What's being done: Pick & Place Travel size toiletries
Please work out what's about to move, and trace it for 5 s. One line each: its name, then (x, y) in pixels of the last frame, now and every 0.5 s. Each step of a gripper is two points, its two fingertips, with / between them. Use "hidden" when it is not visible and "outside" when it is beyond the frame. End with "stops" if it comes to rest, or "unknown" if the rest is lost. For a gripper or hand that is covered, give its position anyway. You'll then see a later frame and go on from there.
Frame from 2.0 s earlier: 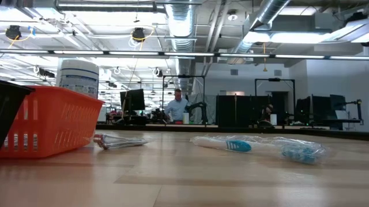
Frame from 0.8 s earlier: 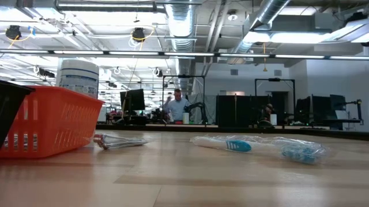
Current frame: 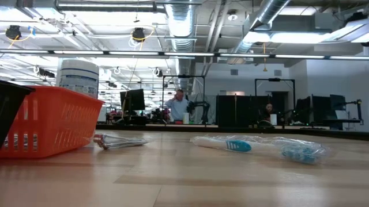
robot's left gripper: outside outside outside outside outside outside outside (85, 10)/outside (97, 28)/(94, 21) (86, 49)/(82, 45) (90, 33)/(81, 20)
robot's right gripper: outside outside outside outside outside outside outside outside outside/(190, 17) (218, 50)/(221, 64) (262, 79)/(265, 87)

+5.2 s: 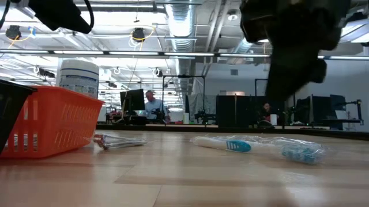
wrapped blue and white toothbrush: (259, 149) (261, 148) (267, 143) (269, 142) (269, 142) (269, 142) (267, 143) (248, 127) (218, 80) (208, 58) (209, 58)
robot's left gripper: (90, 31)/(80, 18) (91, 34)/(80, 21) (90, 29)/(77, 14) (90, 28)/(77, 12) (87, 26)/(72, 9) (79, 21)/(60, 1) (81, 20)/(63, 0) (86, 16)/outside (149, 43)/(141, 37) (180, 44)/(174, 37) (185, 51)/(178, 45)
robot's right gripper: (265, 92)/(268, 99) (244, 132)/(244, 133) (276, 147)/(276, 147) (268, 109)/(268, 108) (280, 120)/(271, 112) (292, 156)/(279, 141) (277, 153)/(270, 144) (263, 142)/(262, 141) (210, 71)/(210, 72) (219, 65)/(219, 65) (215, 66)/(215, 66)

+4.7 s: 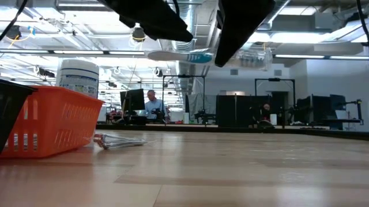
wrapped blue and white toothbrush: (209, 58) (209, 58) (208, 58) (184, 50) (103, 25) hidden hidden hidden hidden hidden hidden
robot's left gripper: (189, 41)/(183, 34) (192, 51)/(185, 46) (192, 74)/(186, 71) (178, 70)/(177, 70) (37, 12)/(36, 10) outside stops
robot's right gripper: (219, 65)/(219, 65) (210, 66)/(210, 66) (216, 67)/(216, 67) (212, 48)/(210, 52) outside outside outside outside outside outside outside

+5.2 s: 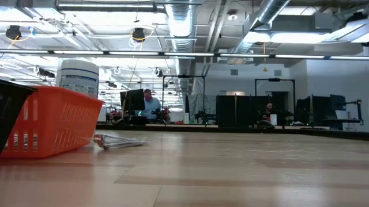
robot's right gripper: outside outside outside outside outside outside (201, 24)/(201, 27) (185, 32)/(181, 36) (154, 92)/(151, 91) (133, 130)/(131, 123) (133, 134)/(129, 131)

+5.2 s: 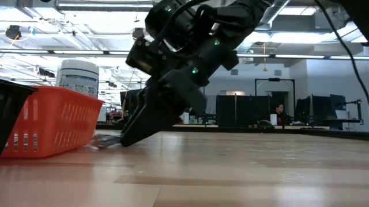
small wrapped toothpaste tube: (115, 141) (121, 136) (158, 112) (125, 36) hidden hidden hidden hidden hidden hidden hidden
robot's right gripper: (128, 146)/(126, 142) (141, 154)/(140, 153) (176, 122)/(176, 122) (146, 60)/(146, 60) (101, 0)/(101, 0) outside outside outside outside outside outside

